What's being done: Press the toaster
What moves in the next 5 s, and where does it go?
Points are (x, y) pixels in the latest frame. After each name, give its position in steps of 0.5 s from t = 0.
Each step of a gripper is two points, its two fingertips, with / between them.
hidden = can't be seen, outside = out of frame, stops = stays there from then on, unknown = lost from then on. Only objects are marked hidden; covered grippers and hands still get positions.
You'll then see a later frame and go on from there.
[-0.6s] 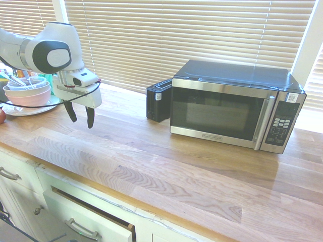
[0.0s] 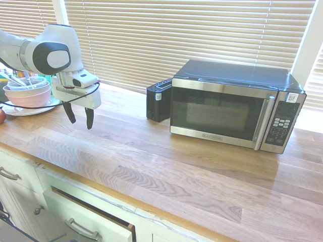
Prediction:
gripper: (90, 125)/(74, 120) (102, 110)/(87, 106) (122, 87)/(108, 84) (139, 76)/(126, 74) (151, 82)/(138, 80) (153, 83)/(140, 82) (155, 84)/(142, 82) (152, 85)/(145, 84) (151, 86)/(149, 86) (149, 87)/(149, 87) (151, 93)/(151, 93)

